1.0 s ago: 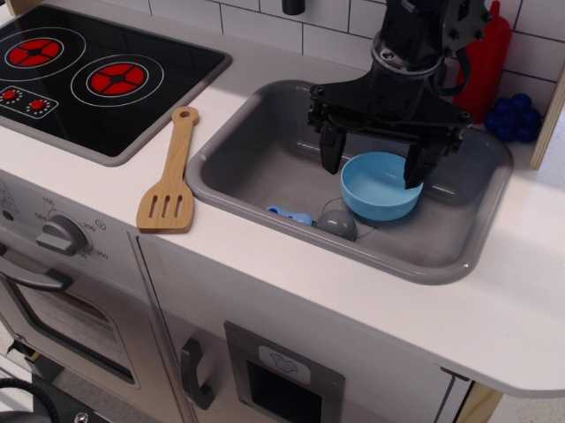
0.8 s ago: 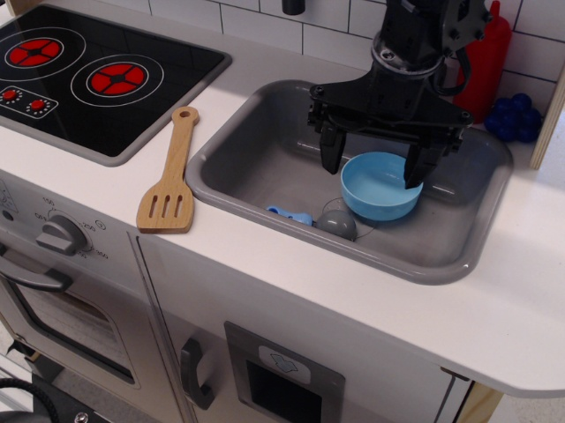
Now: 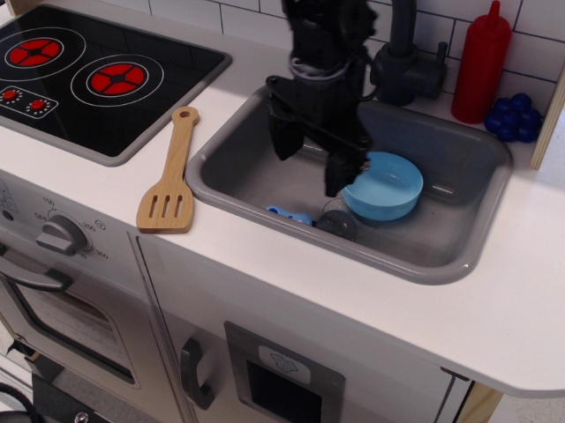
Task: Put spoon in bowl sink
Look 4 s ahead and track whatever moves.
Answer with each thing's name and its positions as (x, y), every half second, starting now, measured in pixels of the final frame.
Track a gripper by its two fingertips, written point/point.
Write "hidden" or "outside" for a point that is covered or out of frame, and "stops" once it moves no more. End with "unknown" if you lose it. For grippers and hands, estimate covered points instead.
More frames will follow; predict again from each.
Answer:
blue-handled gray spoon: (316, 222) (316, 222) (316, 222) (317, 220) (320, 211) (328, 172) (358, 167) (377, 184) (380, 186)
black robot gripper: (284, 159)/(333, 195) (281, 183)/(319, 217) (284, 212)/(317, 241) (295, 214)/(314, 233) (302, 211)/(314, 225) (311, 174)/(329, 189) (342, 173)/(362, 187) (355, 183)/(385, 204) (350, 171)/(397, 203)

